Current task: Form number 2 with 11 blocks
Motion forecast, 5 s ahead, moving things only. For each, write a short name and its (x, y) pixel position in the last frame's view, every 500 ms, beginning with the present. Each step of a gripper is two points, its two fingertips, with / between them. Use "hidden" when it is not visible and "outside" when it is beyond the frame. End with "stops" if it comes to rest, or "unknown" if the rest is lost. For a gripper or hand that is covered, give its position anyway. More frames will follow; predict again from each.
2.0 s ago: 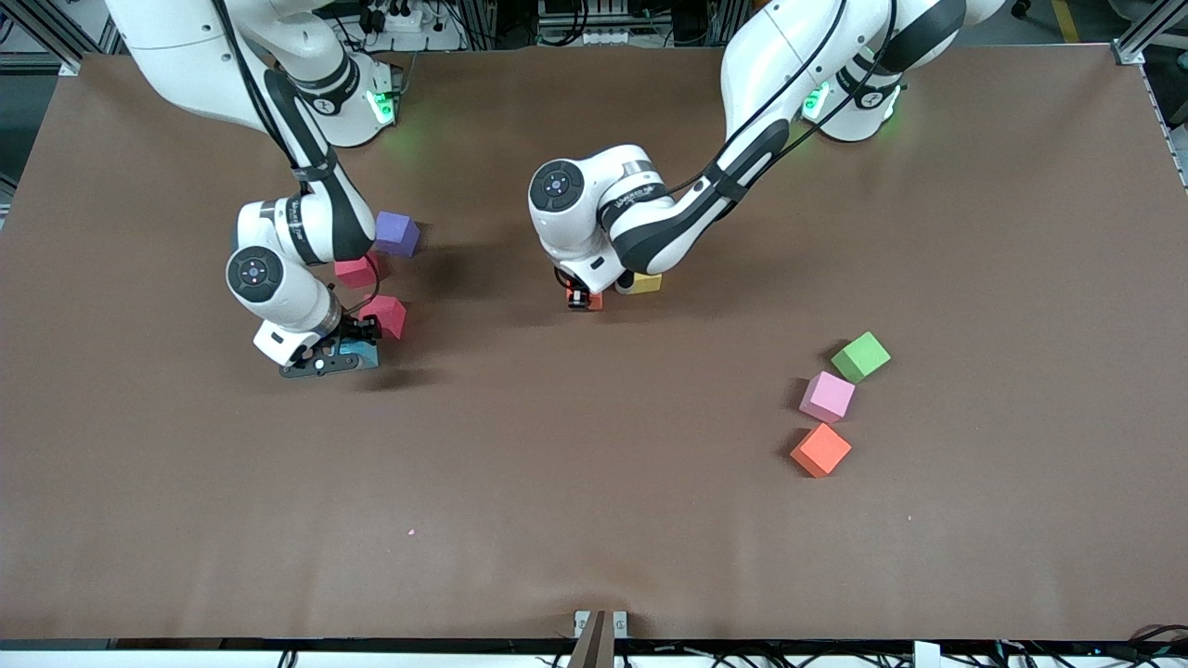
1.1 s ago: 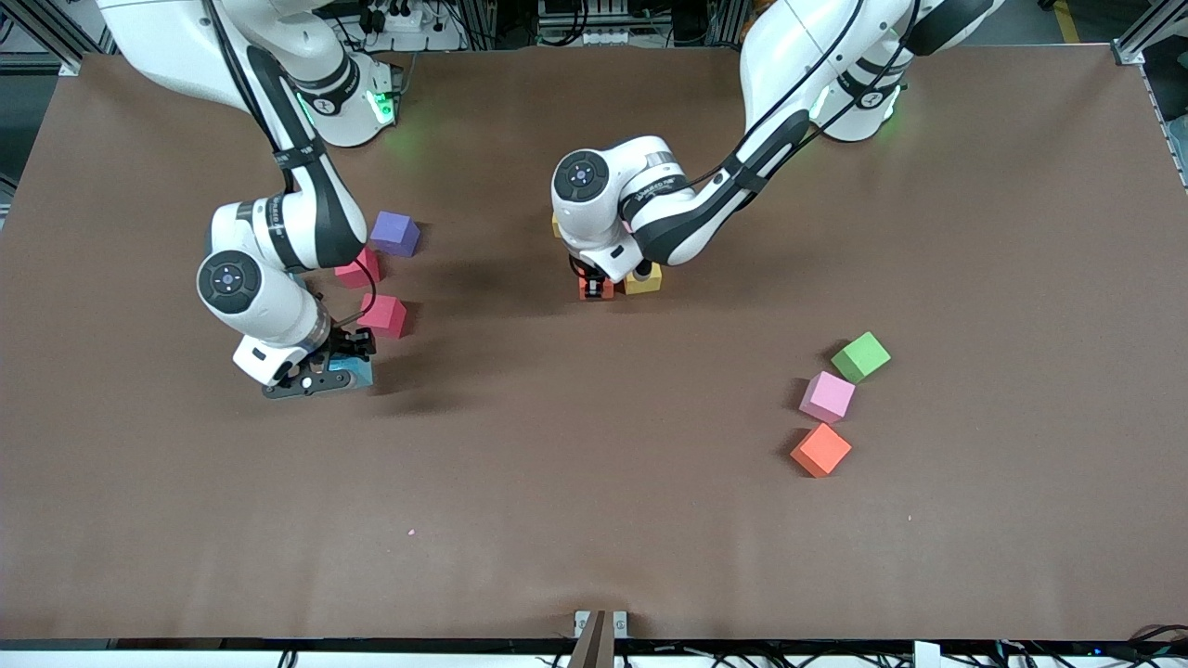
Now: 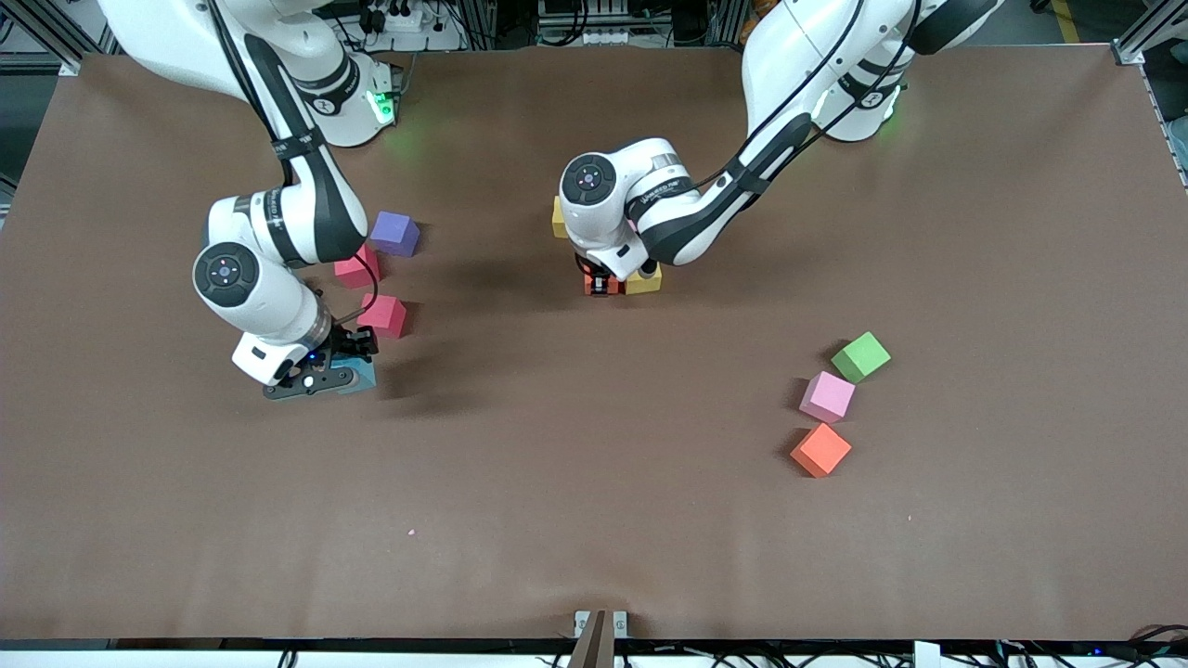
teal block: (354, 369) (354, 369) (354, 369) (354, 369) (354, 369) (354, 369) (357, 368) (398, 361) (454, 344) (496, 325) (539, 307)
robot's left gripper: (601, 287)/(601, 260) (602, 287)/(602, 260) (605, 289)/(604, 261) (605, 289)/(605, 259) (606, 291)/(606, 257) (604, 296)/(604, 252) (606, 297)/(608, 252) (644, 337)/(655, 289) (724, 397)/(747, 349) (761, 420)/(796, 381) (791, 444)/(829, 409)
robot's right gripper: (332, 365)/(366, 358) (332, 365)/(366, 358) (332, 365)/(366, 358) (332, 364)/(366, 358) (332, 364)/(365, 357) (331, 364)/(365, 357) (333, 364)/(366, 357) (359, 362)/(392, 351) (469, 335)/(494, 314) (517, 312)/(531, 288) (531, 314)/(539, 290)

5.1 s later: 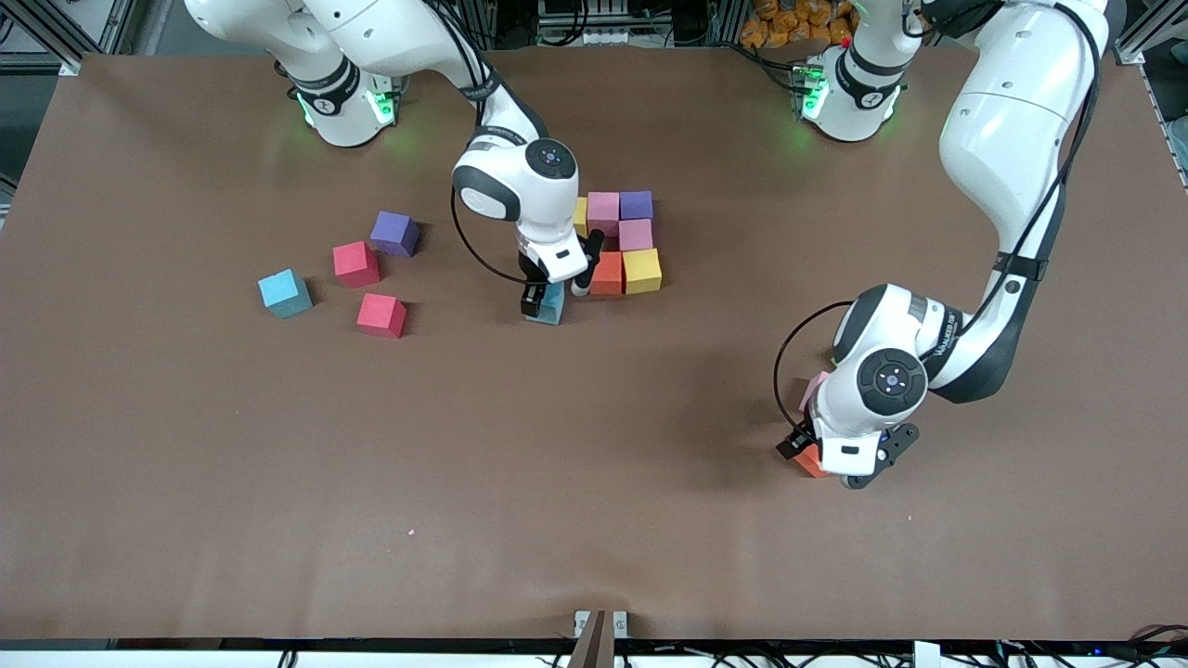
teal block: (544, 304) (566, 291) (570, 284) (570, 281) (570, 279) (570, 276) (569, 275) (568, 275) (568, 275) (568, 275) hidden
orange block: (820, 449) (820, 449) (820, 449) (820, 449) (820, 449) (820, 449) (820, 449) (803, 445) (756, 424) (700, 391) (630, 352)
robot's left gripper: (792, 446)/(830, 411) (803, 456)/(844, 424) (802, 458)/(841, 426) (805, 459)/(845, 427) (813, 461)/(851, 429) (809, 462)/(848, 430) (812, 457)/(838, 436) (800, 455)/(825, 436) (749, 433)/(778, 418) (673, 393)/(704, 383) (596, 352)/(629, 346)
robot's right gripper: (533, 316)/(541, 292) (557, 303)/(563, 279) (561, 297)/(566, 273) (560, 296)/(566, 272) (560, 295)/(566, 270) (561, 290)/(566, 266) (562, 288)/(567, 263) (557, 290)/(565, 254) (558, 293)/(567, 256) (521, 282)/(536, 244) (398, 309)/(440, 274)

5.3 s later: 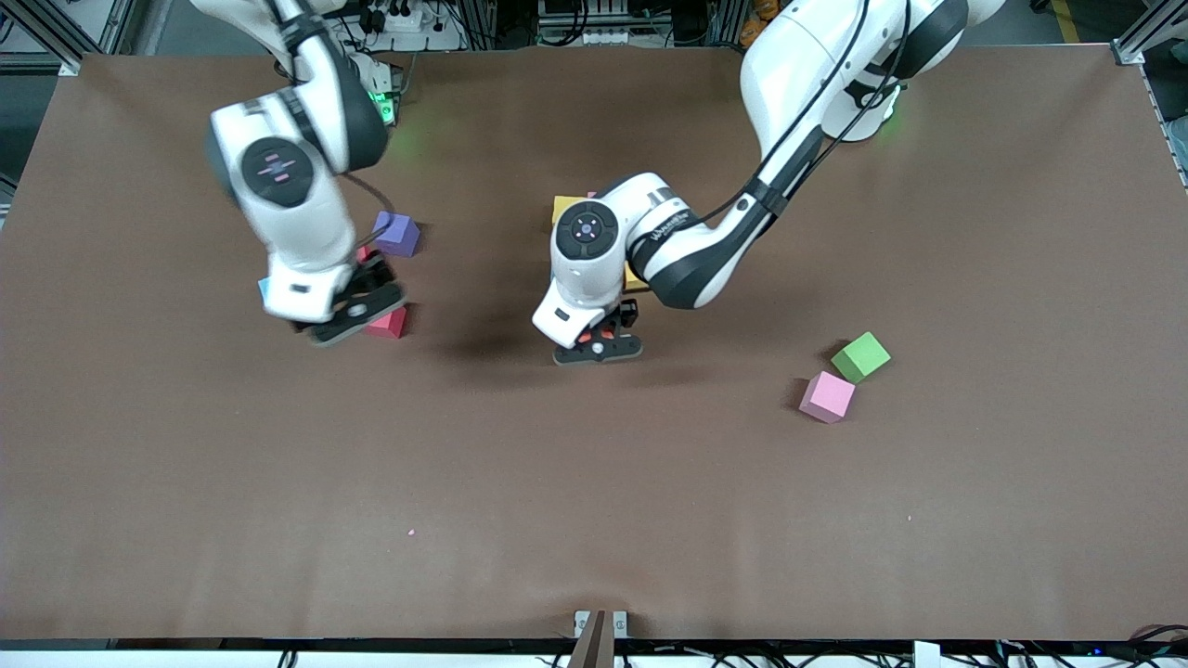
orange block: (594, 332) (587, 324) (581, 316) (574, 308) stops
teal block: (284, 293) (284, 293) (284, 293) (284, 293) (284, 293) (284, 293) (284, 293) (284, 293) (284, 294) (282, 304) (300, 329)
robot's left gripper: (576, 336)/(608, 332) (557, 315)/(588, 312) (551, 310)/(582, 308) (552, 307)/(582, 306) (551, 305)/(580, 303) (552, 304)/(582, 303) (554, 306)/(583, 306) (545, 304)/(590, 303) (540, 307)/(589, 306) (601, 332)/(656, 322) (702, 374)/(761, 371)
robot's right gripper: (324, 326)/(377, 297) (263, 341)/(319, 325) (220, 333)/(276, 325) (216, 331)/(271, 321) (242, 313)/(289, 297) (258, 308)/(302, 287) (260, 303)/(302, 281) (257, 302)/(299, 279) (264, 303)/(302, 281) (265, 308)/(291, 293) (267, 338)/(297, 323)

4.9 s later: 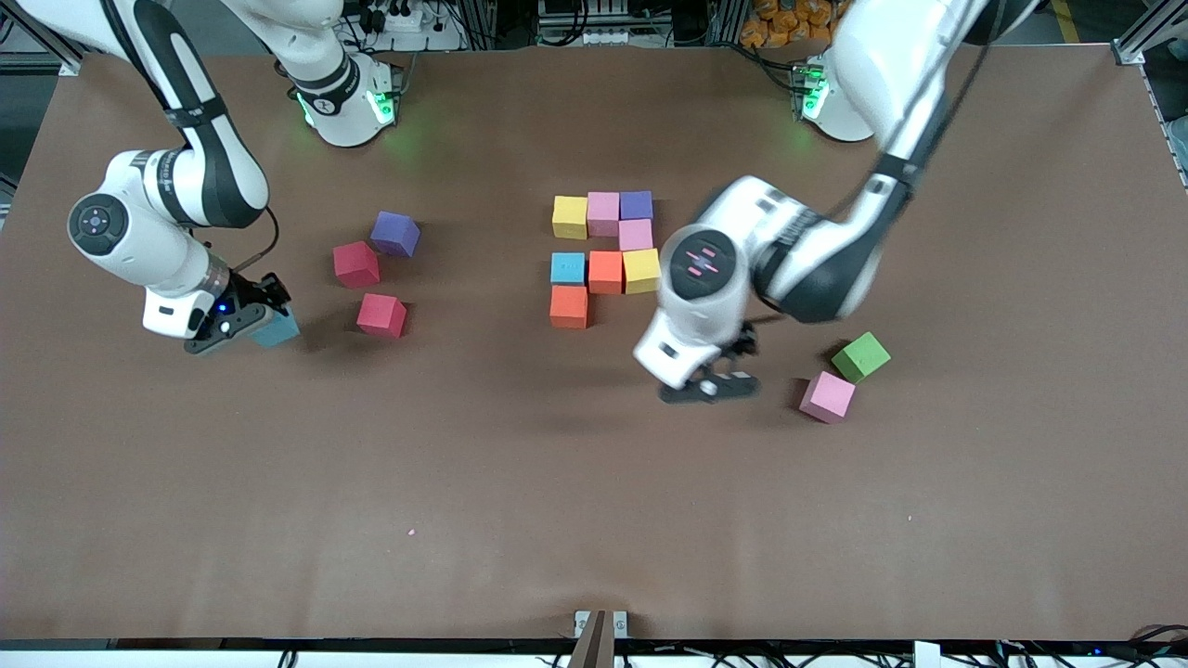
teal block: (273, 323) (378, 345) (492, 357) (550, 360) (562, 348) (567, 342) stops
pink block: (826, 397) hidden hidden hidden hidden hidden hidden hidden hidden hidden (674, 345)
robot's left gripper: (676, 364)/(734, 359) (763, 390)/(823, 394) (804, 410)/(859, 424) (807, 400)/(860, 417) (804, 390)/(855, 410) (809, 386)/(857, 408) (807, 381)/(853, 403) (812, 385)/(846, 401) (782, 379)/(814, 397) (734, 362)/(762, 385) (673, 328)/(692, 353)
robot's right gripper: (256, 330)/(285, 315) (336, 349)/(369, 338) (483, 356)/(515, 352) (535, 360)/(566, 359) (555, 343)/(585, 341) (549, 343)/(579, 342) (553, 339)/(582, 337) (552, 338)/(584, 336) (544, 337)/(592, 335) (447, 332)/(502, 336) (363, 312)/(417, 314)

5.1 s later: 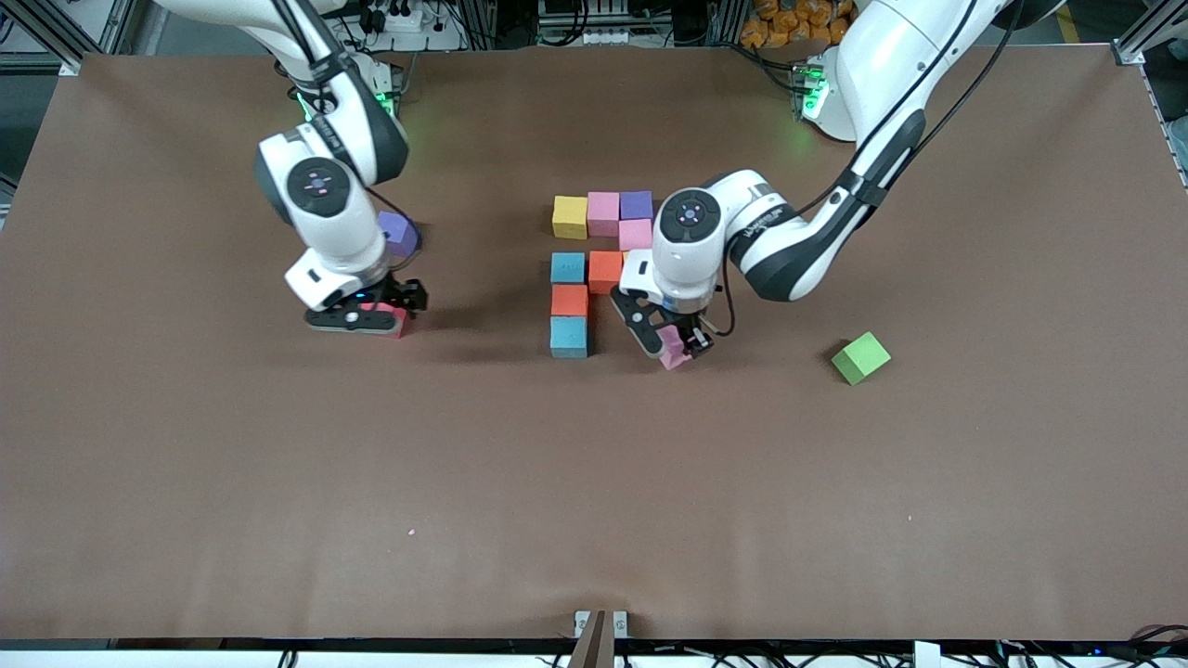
pink block: (674, 345) (650, 343) (627, 342) (615, 342) (612, 342) (610, 339) stops
red block: (382, 315) (382, 315) (382, 315) (382, 315) (381, 315) (381, 315) (381, 316) (376, 324) (370, 338) (404, 341) (462, 335)
robot's left gripper: (669, 325)/(688, 351) (650, 323)/(666, 350) (621, 320)/(634, 349) (618, 324)/(627, 354) (615, 323)/(622, 354) (612, 321)/(617, 352) (609, 319)/(613, 349) (604, 318)/(608, 348) (604, 319)/(608, 356) (612, 312)/(626, 356) (696, 326)/(732, 367)
robot's right gripper: (355, 312)/(408, 315) (333, 309)/(384, 314) (355, 313)/(403, 314) (353, 311)/(400, 310) (344, 313)/(391, 314) (346, 314)/(393, 315) (359, 318)/(395, 319) (356, 324)/(385, 325) (346, 342)/(380, 342) (385, 344)/(420, 340) (439, 335)/(475, 327)

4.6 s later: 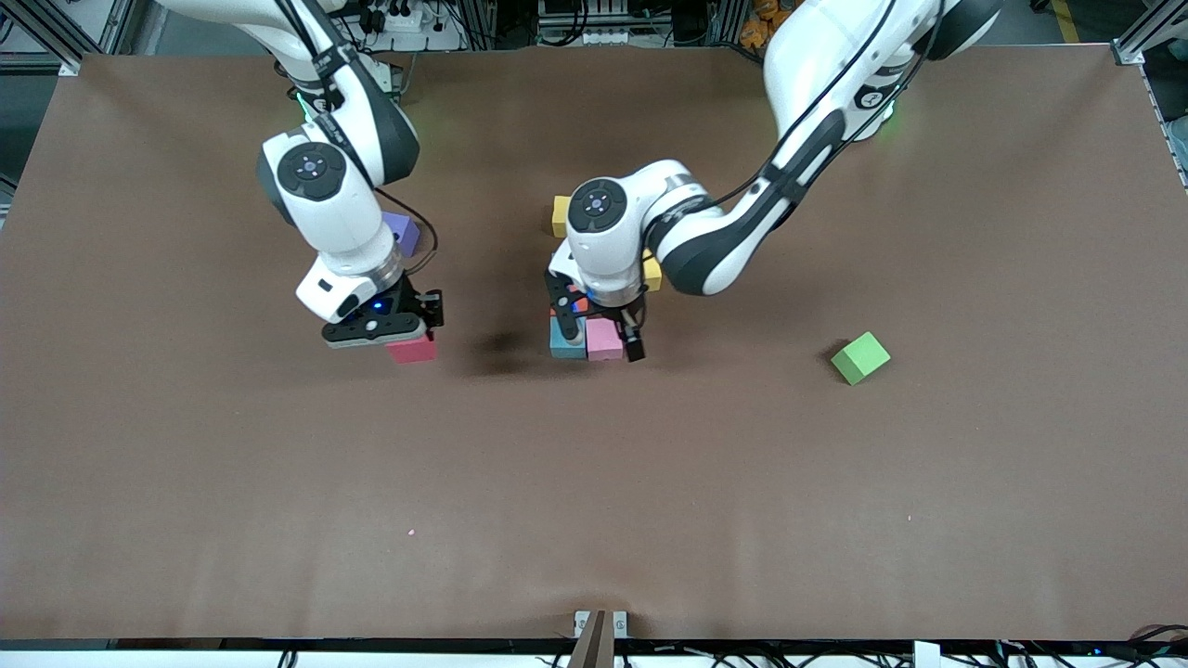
red block: (410, 341) (473, 333) (541, 320) (610, 308) (643, 317) (658, 325) (649, 335) stops
robot's left gripper: (617, 309)/(634, 353) (708, 327)/(749, 366) (784, 343)/(834, 375) (836, 358)/(885, 385) (843, 356)/(895, 369) (846, 365)/(896, 356) (849, 365)/(893, 344) (843, 361)/(886, 340) stops
robot's right gripper: (393, 342)/(429, 338) (455, 335)/(490, 326) (556, 317)/(588, 301) (611, 305)/(634, 282) (642, 336)/(653, 308) (664, 336)/(664, 308) (651, 351)/(650, 324) (650, 348)/(649, 321) stops

